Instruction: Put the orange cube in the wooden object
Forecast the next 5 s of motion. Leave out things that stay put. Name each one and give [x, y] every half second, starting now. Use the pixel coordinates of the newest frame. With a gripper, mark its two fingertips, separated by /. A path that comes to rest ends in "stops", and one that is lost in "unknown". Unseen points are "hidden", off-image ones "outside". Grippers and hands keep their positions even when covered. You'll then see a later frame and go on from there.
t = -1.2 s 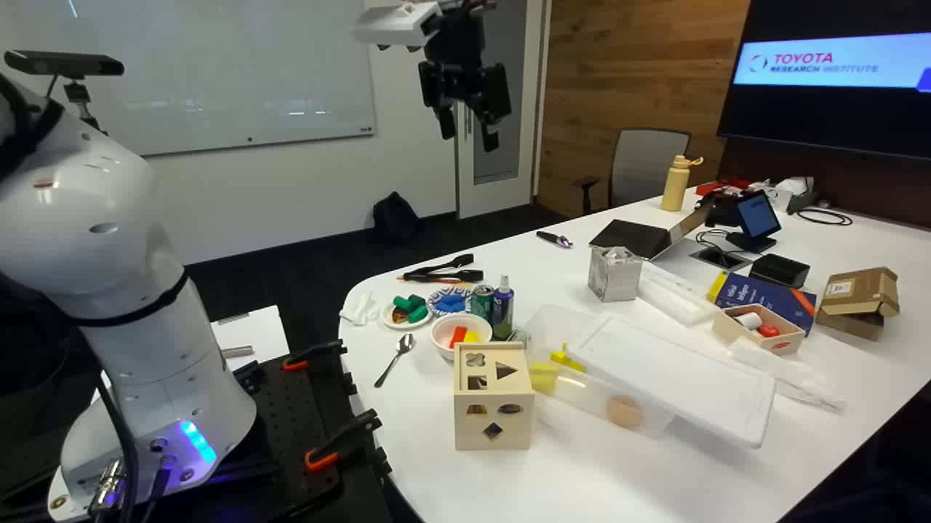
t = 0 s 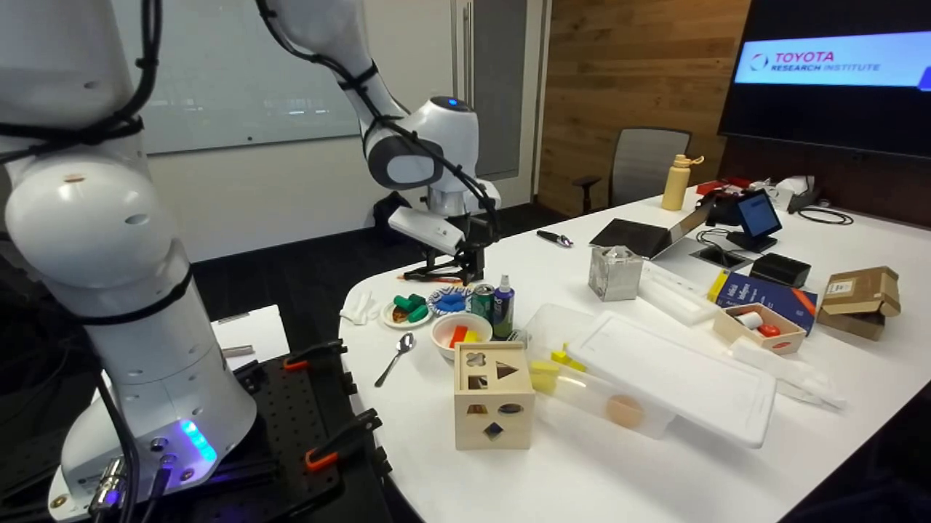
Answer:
orange cube: [455, 340] [455, 340] [455, 340] [455, 340] [455, 340] [455, 340] [455, 340] [454, 341] [454, 341] [454, 325] [468, 301]
gripper: [467, 283]/[433, 268] [468, 317]/[436, 303] [471, 327]/[441, 314] [473, 337]/[443, 324] [476, 343]/[447, 329] [475, 346]/[446, 331] [470, 348]/[442, 333] [463, 350]/[446, 341] [460, 349]/[450, 344] [460, 335]/[450, 329] [476, 301]/[466, 296]

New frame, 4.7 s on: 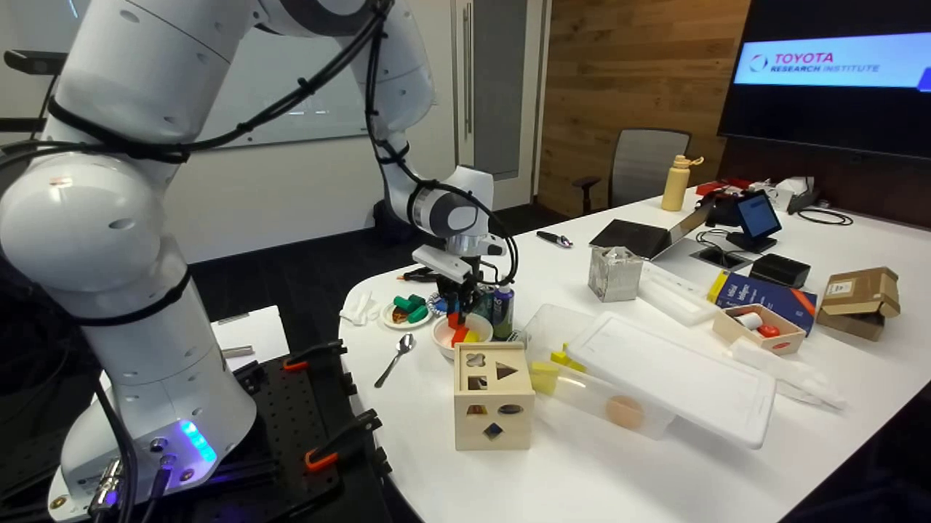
orange cube: [454, 318] [473, 301] [479, 320] [466, 349] [468, 364] [472, 368] [476, 373] [478, 376] [478, 377] [477, 378] [482, 387]
gripper: [461, 323]/[452, 318] [482, 300]/[474, 293] [480, 320]/[475, 310] [464, 353]/[465, 342] [466, 367]/[466, 355] [469, 369]/[470, 357] [477, 377]/[478, 365] [483, 380]/[483, 367] [483, 380]/[483, 367] [480, 379]/[480, 367] [473, 382]/[473, 369]

